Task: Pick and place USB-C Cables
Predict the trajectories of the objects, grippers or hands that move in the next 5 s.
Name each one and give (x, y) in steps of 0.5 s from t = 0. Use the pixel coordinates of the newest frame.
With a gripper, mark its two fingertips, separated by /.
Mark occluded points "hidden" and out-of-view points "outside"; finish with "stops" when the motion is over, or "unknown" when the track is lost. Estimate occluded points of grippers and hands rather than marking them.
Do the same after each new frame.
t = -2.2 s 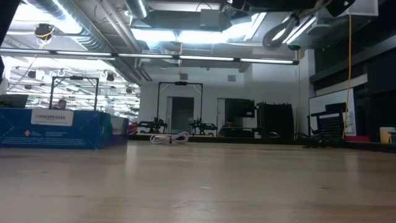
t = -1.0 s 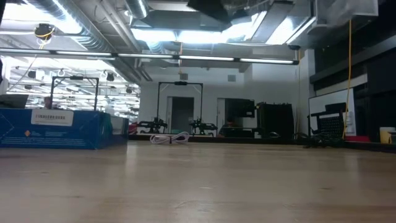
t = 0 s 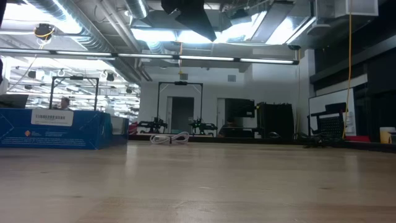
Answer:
robot's left gripper: (216, 38)/(216, 41) (214, 39)/(214, 42) (188, 60)/(187, 64) (180, 89)/(181, 90) (185, 97)/(186, 98) (182, 98)/(183, 99) (179, 99)/(180, 100) (192, 96)/(194, 96) (193, 116)/(195, 117) (174, 129)/(176, 130) (166, 149)/(169, 149)
robot's right gripper: outside outside outside (320, 51)/(325, 50) (315, 84)/(321, 82) (266, 89)/(269, 92) (282, 105)/(286, 107) (309, 112)/(311, 113) stops

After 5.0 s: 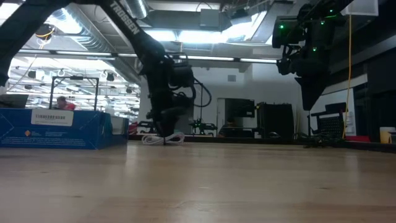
white coiled cable: (163, 139) (166, 139) (170, 139) (174, 139) (205, 132) (252, 106) (262, 97) (252, 103) (257, 103) (262, 102) (265, 102)
robot's left gripper: (166, 149)/(169, 149) (156, 124)/(156, 125) (154, 138)/(152, 140) (157, 147)/(156, 149) (188, 143)/(188, 143) (234, 122)/(233, 122) (243, 114)/(243, 114) (233, 120)/(233, 120) (239, 116)/(239, 116) (244, 112)/(244, 112) (218, 108)/(218, 110)
robot's right gripper: (307, 113)/(309, 113) (305, 113)/(308, 113) (305, 113)/(307, 113) (304, 113)/(307, 113) (307, 113)/(309, 113) (297, 105)/(298, 108) (274, 72)/(271, 79) (268, 76)/(265, 81) (270, 84)/(268, 87) (272, 88)/(272, 89) (279, 92)/(279, 92)

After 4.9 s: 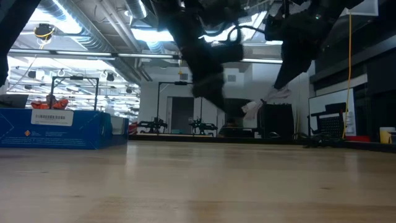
robot's left gripper: (225, 109)/(226, 111) (194, 99)/(194, 100) stops
robot's right gripper: (277, 92)/(277, 92) (326, 52)/(326, 52) outside outside outside outside outside outside outside outside outside

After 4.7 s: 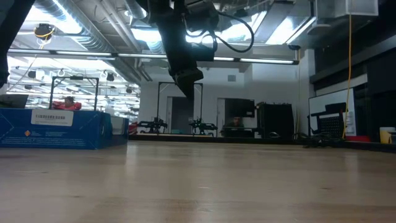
robot's right gripper: outside outside outside outside (358, 29)/(361, 31) (321, 64)/(324, 62) (323, 62)/(327, 61) (315, 85)/(318, 84) (317, 104)/(319, 104) (319, 118)/(322, 118) (315, 138)/(318, 138)

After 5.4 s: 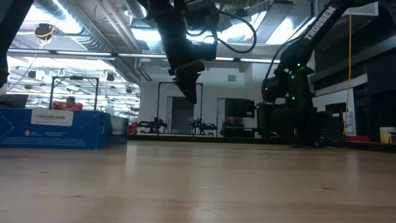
black coiled cable: (311, 141) (293, 141) (291, 141) (292, 141) (292, 139) (308, 142) (322, 143) (322, 143) (322, 143) (344, 143) (363, 98)
robot's left gripper: (195, 103)/(195, 104) (195, 103)/(195, 104) (195, 103)/(195, 104) (181, 107)/(181, 107) stops
robot's right gripper: (307, 150)/(311, 150) (278, 117)/(279, 122) (280, 116)/(282, 116) (281, 135)/(282, 135) (288, 156)/(288, 155) (300, 147)/(300, 147) (315, 104)/(315, 104) (312, 112)/(310, 114) (313, 146)/(307, 141) (329, 160)/(327, 159) (371, 115)/(371, 115)

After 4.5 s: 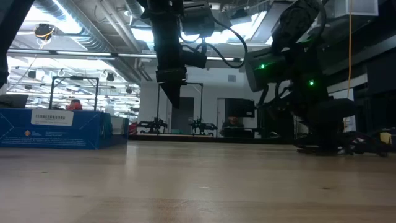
black coiled cable: (344, 143) (363, 98) hidden hidden hidden hidden hidden hidden hidden hidden hidden
robot's left gripper: (178, 107)/(178, 108) (178, 107)/(178, 108) (179, 106)/(179, 107) (181, 106)/(181, 107) (182, 106)/(183, 107) (182, 106)/(183, 107) (183, 106)/(183, 107) (177, 100)/(176, 101) (165, 67)/(165, 66) (137, 65)/(137, 64) (123, 58)/(123, 55)
robot's right gripper: (329, 160)/(327, 159) (371, 115)/(371, 115) outside outside outside outside outside outside outside outside outside

